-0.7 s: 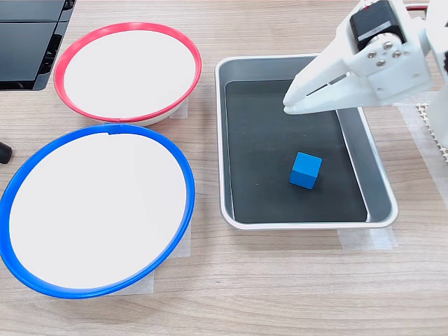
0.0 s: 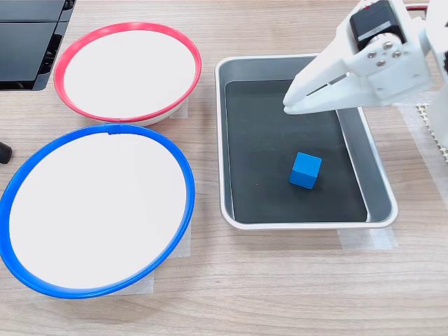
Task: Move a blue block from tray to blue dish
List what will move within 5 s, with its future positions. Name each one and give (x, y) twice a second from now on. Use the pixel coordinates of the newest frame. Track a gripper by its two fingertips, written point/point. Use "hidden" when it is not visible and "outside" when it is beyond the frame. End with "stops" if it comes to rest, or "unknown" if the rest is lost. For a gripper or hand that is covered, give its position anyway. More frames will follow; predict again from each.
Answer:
blue block: (305, 170) (305, 170) (305, 170) (305, 170) (306, 170) (235, 193) (113, 232) (91, 214) (88, 201) stops
white robot gripper: (285, 104)/(285, 111) (301, 109)/(305, 116) (318, 114)/(325, 121) (292, 139)/(327, 151) (285, 160)/(323, 172) (216, 192)/(252, 200) (91, 234)/(134, 238) (76, 210)/(112, 216) (101, 180)/(116, 188) (223, 100)/(223, 110) (278, 107)/(278, 115)

